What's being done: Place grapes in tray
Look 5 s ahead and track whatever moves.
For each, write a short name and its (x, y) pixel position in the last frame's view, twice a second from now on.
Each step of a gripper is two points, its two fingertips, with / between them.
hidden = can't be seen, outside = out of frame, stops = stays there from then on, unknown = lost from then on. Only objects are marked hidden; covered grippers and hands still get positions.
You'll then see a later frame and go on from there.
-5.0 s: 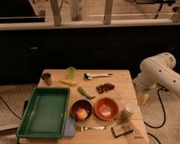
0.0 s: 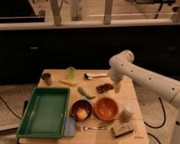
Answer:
robot's right gripper: (116, 93)/(108, 77) (115, 93)/(108, 78) (115, 94)/(107, 79) (114, 95)/(107, 80) (114, 96)/(107, 81) (113, 97)/(107, 82) (113, 98)/(107, 83) (113, 99)/(107, 84) (113, 100)/(107, 85) stops

